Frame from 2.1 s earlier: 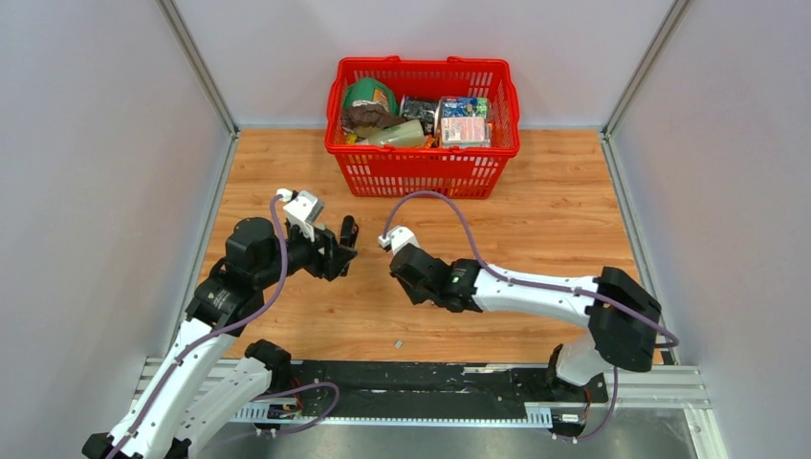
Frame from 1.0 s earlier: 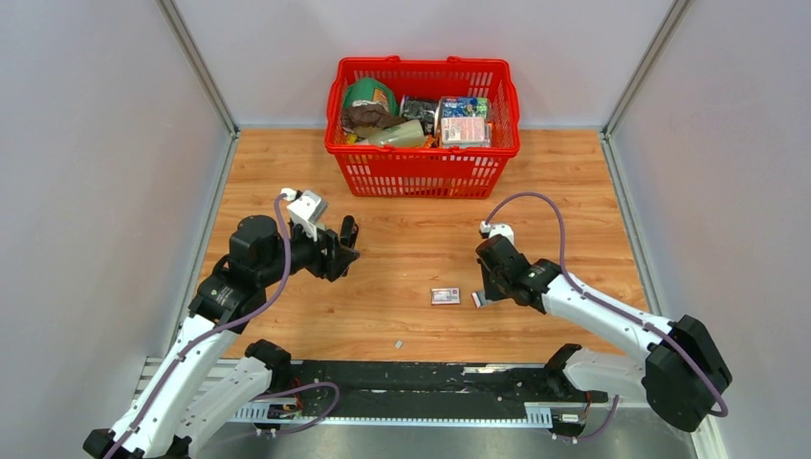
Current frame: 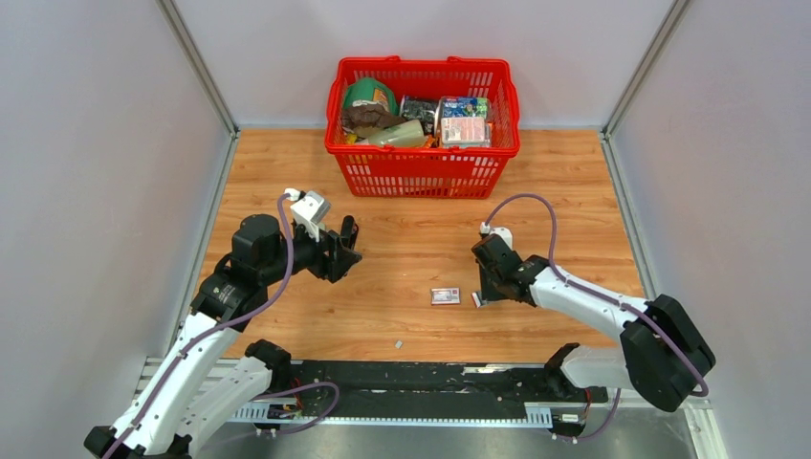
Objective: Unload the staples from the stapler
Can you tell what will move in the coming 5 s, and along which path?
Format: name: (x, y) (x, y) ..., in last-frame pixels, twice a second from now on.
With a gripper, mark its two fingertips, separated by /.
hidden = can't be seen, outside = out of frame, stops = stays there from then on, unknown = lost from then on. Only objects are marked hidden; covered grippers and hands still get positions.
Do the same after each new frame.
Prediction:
robot's right gripper: (485, 291)/(490, 291) (483, 290)/(490, 289) (478, 284)/(487, 284) (437, 315)/(450, 310) (419, 344)/(419, 343) (404, 346)/(404, 346) (395, 339)/(395, 339) (392, 328)/(392, 328) (384, 340)/(401, 330) (376, 340)/(396, 333) (382, 340)/(398, 336)

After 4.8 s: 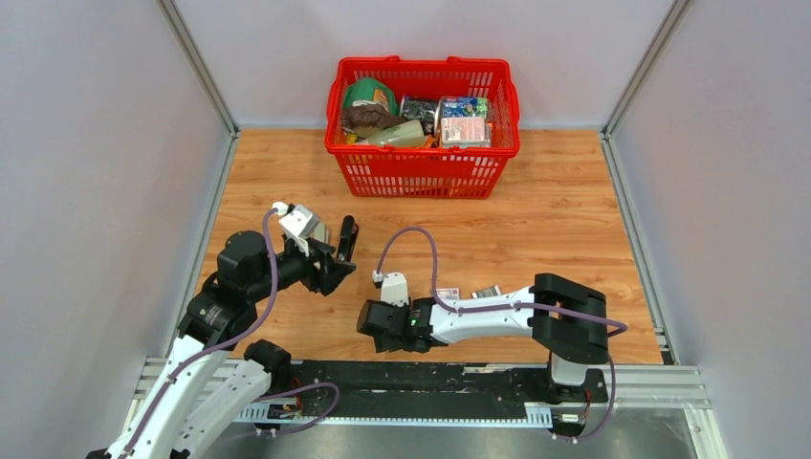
robot's right gripper: (380, 340)/(398, 335) (383, 340)/(395, 337) (379, 338)/(390, 335) (382, 336)/(389, 334) (387, 333)/(390, 333) (442, 302)/(445, 302) (485, 296)/(488, 296) (490, 292)/(493, 293) (488, 293)/(492, 294) (489, 296)/(494, 297) (489, 288)/(501, 290)

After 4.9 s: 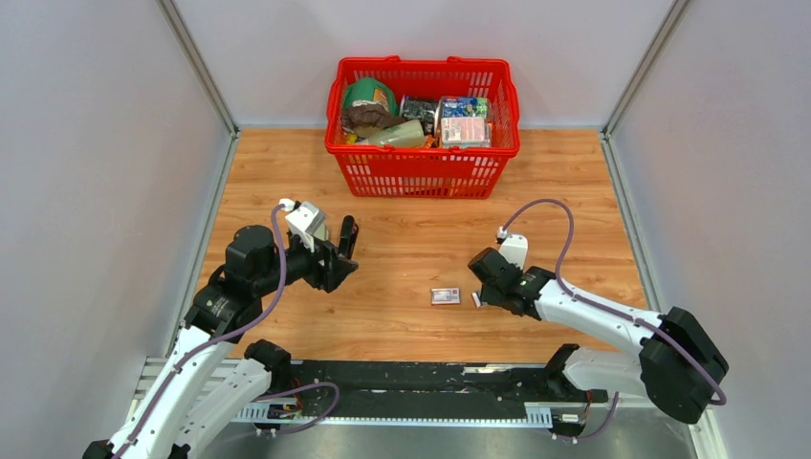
robot's left gripper: (338, 249)/(357, 263) (346, 253)/(363, 265) (367, 266)/(385, 276) (378, 267)/(395, 275) (383, 267)/(400, 275) (383, 267)/(400, 275) (384, 267)/(401, 275) (387, 275)/(403, 282) (402, 284)/(406, 286) (414, 294)/(414, 294) (420, 297)/(420, 297)

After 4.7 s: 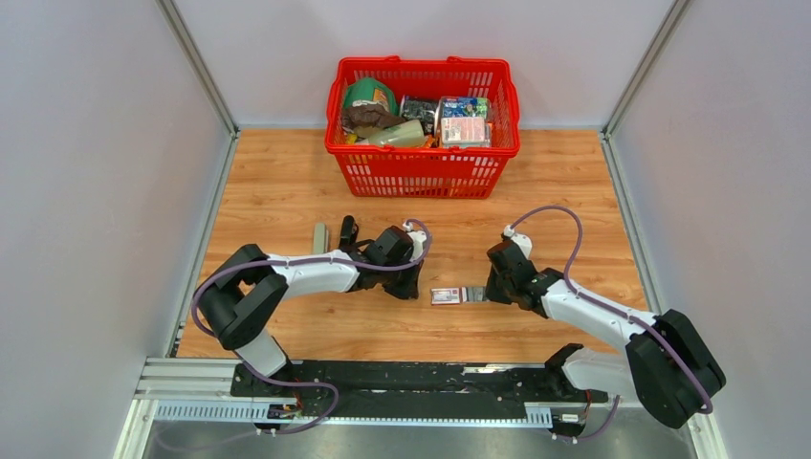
small inner tray of staples: (474, 294) (469, 294) (464, 293) hidden hidden hidden hidden hidden hidden (452, 297) (452, 297)
robot's left gripper: (417, 296)/(417, 296) (424, 297)/(424, 297) (430, 298)/(430, 298) (431, 298)/(431, 298) stops
robot's right gripper: (487, 291)/(487, 291) (483, 291)/(483, 291) (477, 290)/(477, 290) (468, 291)/(468, 291) (461, 288)/(461, 288) (460, 288)/(460, 288) (458, 288)/(458, 288) (459, 292)/(462, 292) (461, 291)/(467, 291) (465, 291)/(474, 292) (473, 290)/(475, 290)

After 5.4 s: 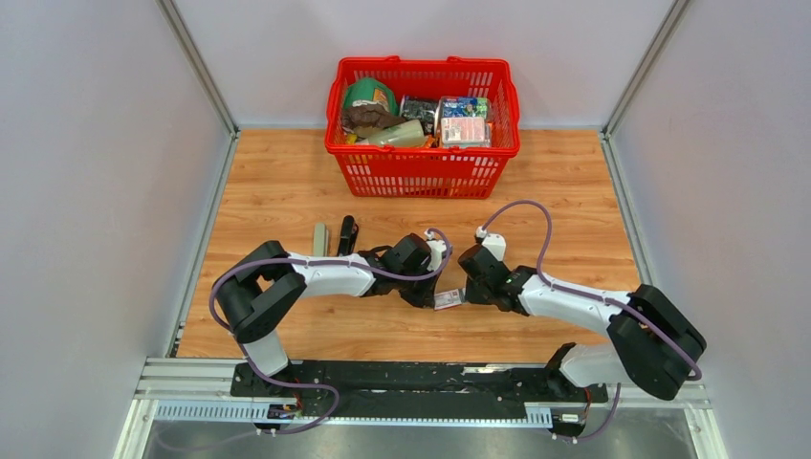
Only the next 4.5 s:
robot's left gripper: (433, 305)/(433, 305) (434, 305)/(434, 305) (433, 306)/(433, 306) (418, 290)/(425, 296) (389, 252)/(409, 265) (348, 240)/(377, 255) (320, 217)/(352, 232) (307, 208)/(341, 224) (300, 202)/(335, 219) (297, 202)/(332, 219)
robot's right gripper: (469, 292)/(469, 292) (460, 294)/(460, 294) (458, 294)/(458, 294) (458, 283)/(476, 283) (464, 253)/(500, 252) (475, 231)/(516, 231) (483, 209)/(526, 214) (491, 198)/(535, 205) stops

